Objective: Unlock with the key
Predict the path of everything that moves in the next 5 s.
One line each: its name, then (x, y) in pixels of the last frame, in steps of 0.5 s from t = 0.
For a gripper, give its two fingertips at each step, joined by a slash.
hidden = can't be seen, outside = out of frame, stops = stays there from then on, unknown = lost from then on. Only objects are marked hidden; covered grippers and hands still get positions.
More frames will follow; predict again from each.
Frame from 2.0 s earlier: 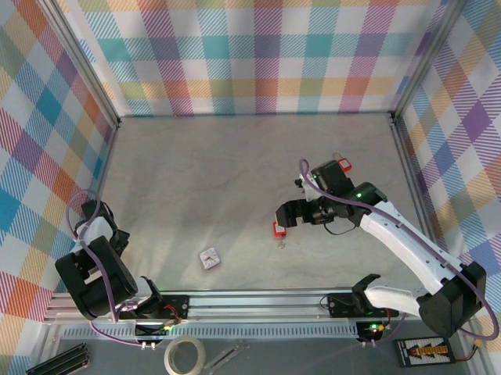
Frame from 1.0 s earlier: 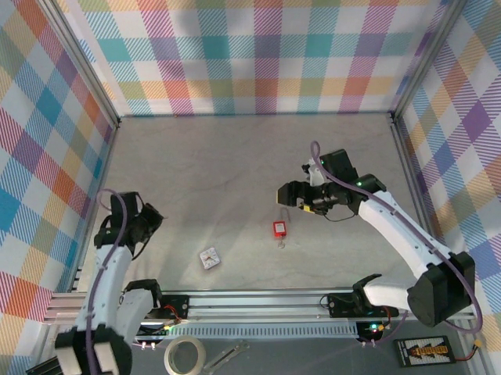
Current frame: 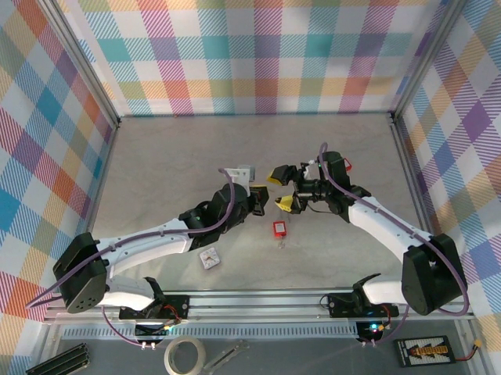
silver keys on ring: (268, 187) (272, 191) (276, 195) (279, 193) (282, 187) (284, 182) (286, 180) (285, 179) (278, 183) (270, 186) (265, 184)
robot's left gripper: (266, 188)/(266, 188) (273, 186)/(273, 186) (273, 196)/(273, 196) (260, 190)/(275, 185) (281, 190)/(287, 183) (283, 186)/(286, 181) (285, 186)/(286, 183) (285, 183)/(285, 183) (272, 186)/(272, 186) (267, 192)/(267, 192) (262, 186)/(262, 186)
robot's right gripper: (267, 180)/(275, 200) (270, 180)/(274, 192) (274, 186)/(274, 186) (279, 181)/(279, 181) (280, 172)/(280, 172) (280, 170)/(281, 171) (280, 170)/(280, 171) (280, 170)/(280, 170) (303, 148)/(321, 160) (327, 181)/(350, 179) (335, 169)/(356, 165)

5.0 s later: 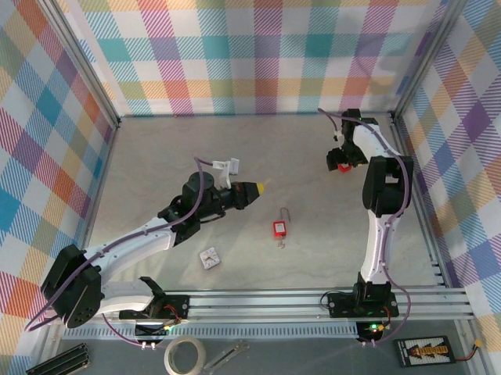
red padlock: (343, 162) (343, 162) (342, 163) (339, 162) (319, 159) (279, 158) (276, 159) (274, 164) stops
silver keys on ring: (265, 184) (261, 180) (261, 180) (260, 179) (254, 173) (259, 170) (262, 174) stops
robot's left gripper: (262, 186)/(262, 186) (259, 185)/(259, 185) (259, 184)/(259, 184) (259, 184)/(259, 184) (253, 176)/(253, 176) (257, 174)/(257, 174) (260, 178)/(260, 178) stops
robot's right gripper: (335, 169)/(356, 165) (335, 169)/(353, 165) (335, 168)/(349, 166) (339, 167)/(348, 167) (308, 149)/(314, 155) (272, 153)/(276, 161) (270, 154)/(274, 162) (267, 159)/(271, 166) (265, 160)/(269, 168) stops

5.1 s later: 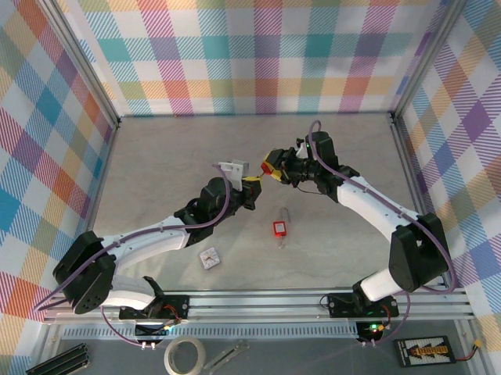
red padlock: (270, 166) (270, 166) (270, 167) (271, 166) (272, 165) (273, 165) (274, 164) (277, 163) (279, 161) (275, 165) (266, 174)
silver keys on ring: (261, 176) (261, 176) (261, 176) (262, 175) (264, 174) (265, 174) (266, 173) (269, 171) (271, 169) (268, 172) (259, 181)
robot's left gripper: (259, 180)/(259, 180) (260, 180)/(260, 180) (258, 178)/(258, 178) (263, 177)/(263, 177) (265, 176)/(266, 176) (265, 172)/(265, 172) (271, 174)/(271, 174) (273, 172)/(273, 172) (276, 170)/(276, 170) (275, 171)/(279, 172) (266, 179)/(277, 181)

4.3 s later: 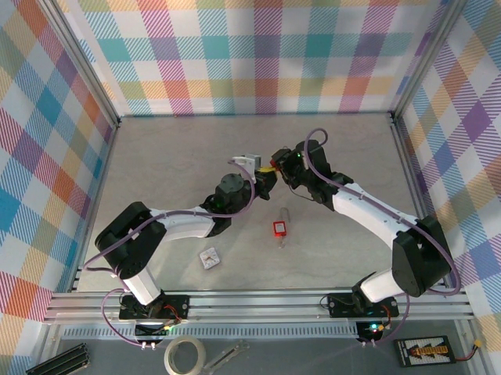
red padlock: (278, 162) (270, 171) (262, 180) (255, 186) (252, 191) (252, 193) (252, 193) (253, 192) (253, 193) (254, 196) (254, 199)
silver keys on ring: (271, 169) (263, 178) (255, 186) (248, 194) (246, 198) (246, 201) (247, 202) (247, 202) (248, 203) (248, 205) (249, 208)
robot's left gripper: (277, 170)/(277, 170) (272, 174)/(281, 176) (258, 187)/(270, 190) (251, 195)/(262, 198) (248, 199)/(258, 201) (244, 202)/(252, 203) (245, 205)/(250, 205) (247, 204)/(248, 205) (248, 206)/(249, 206) (249, 211)/(249, 211) (249, 213)/(249, 213)
robot's right gripper: (271, 159)/(275, 167) (267, 165)/(272, 173) (255, 179)/(260, 186) (248, 186)/(254, 193) (247, 189)/(252, 197) (248, 191)/(253, 198) (248, 191)/(253, 198) (247, 190)/(253, 197) (248, 190)/(253, 197) (249, 196)/(255, 202) (250, 199)/(256, 206)

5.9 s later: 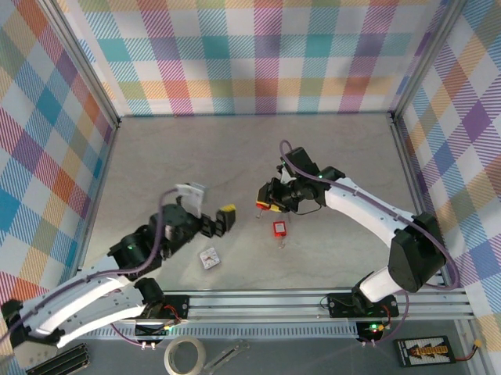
red padlock: (262, 201) (262, 207) (261, 206) (259, 207) (258, 208) (251, 209) (248, 212) (247, 216) (246, 221) (229, 224) (223, 229)
silver keys on ring: (259, 213) (266, 226) (266, 225) (265, 227) (263, 229) (257, 226) (252, 229) (251, 233) (249, 237) (229, 239) (219, 244)
robot's left gripper: (206, 195)/(233, 206) (239, 192)/(255, 188) (250, 198)/(260, 195) (258, 199)/(258, 199) (253, 194)/(253, 194) (247, 190)/(247, 190) (244, 194)/(244, 194) (245, 198)/(245, 198) (245, 205)/(245, 205) (226, 208)/(226, 208) (227, 212)/(228, 212)
robot's right gripper: (259, 202)/(267, 206) (260, 215)/(269, 213) (258, 216)/(266, 213) (259, 218)/(267, 215) (256, 220)/(264, 217) (252, 220)/(269, 217) (257, 215)/(278, 213) (257, 223)/(276, 222) (257, 220)/(275, 220) (260, 221)/(278, 220) (264, 226)/(283, 224)

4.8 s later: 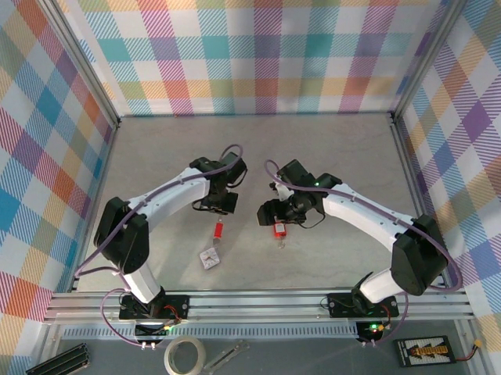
red padlock: (219, 227) (229, 230) (230, 232) (231, 232) (230, 233) (230, 234) (231, 236) (234, 237) (239, 238) (244, 239) (238, 237)
silver keys on ring: (216, 242) (223, 246) (224, 246) (224, 246) (223, 246) (223, 246) (224, 247) (228, 248) (233, 249) (238, 249) (232, 247)
robot's left gripper: (222, 211)/(222, 211) (234, 215)/(234, 215) (235, 217)/(239, 219) (238, 212)/(252, 215) (216, 224)/(234, 225) (220, 232)/(235, 234) (227, 237)/(233, 238) (239, 227)/(243, 229) (251, 237)/(255, 238) (245, 243)/(249, 245) (239, 241)/(243, 242)
robot's right gripper: (261, 223)/(280, 221) (268, 228)/(287, 226) (271, 231)/(289, 229) (270, 231)/(289, 229) (268, 230)/(287, 228) (266, 228)/(285, 227) (267, 227)/(285, 227) (269, 210)/(286, 215) stops

